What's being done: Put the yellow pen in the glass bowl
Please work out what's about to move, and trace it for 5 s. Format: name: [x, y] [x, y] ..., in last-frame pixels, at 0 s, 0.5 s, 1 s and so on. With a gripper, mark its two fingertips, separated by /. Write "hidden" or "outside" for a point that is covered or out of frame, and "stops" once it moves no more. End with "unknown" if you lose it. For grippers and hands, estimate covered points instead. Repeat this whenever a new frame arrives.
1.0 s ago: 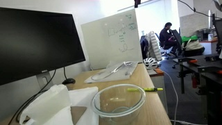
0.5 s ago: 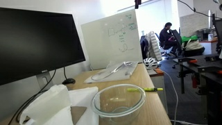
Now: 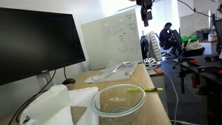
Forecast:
yellow pen: [145, 90] [145, 90] [145, 90] [145, 90] [145, 90] [144, 89] [144, 89] [144, 89] [134, 82] [126, 88] [118, 96]
gripper: [146, 27]/[150, 20] [152, 51]/[156, 50] [150, 65]/[154, 70] [150, 75]/[153, 82] [148, 81]/[149, 87] [147, 85]/[147, 88] [147, 85]/[149, 91] [147, 88]/[148, 90] [138, 82]/[137, 84] [122, 74]/[120, 75] [119, 79]/[117, 80]

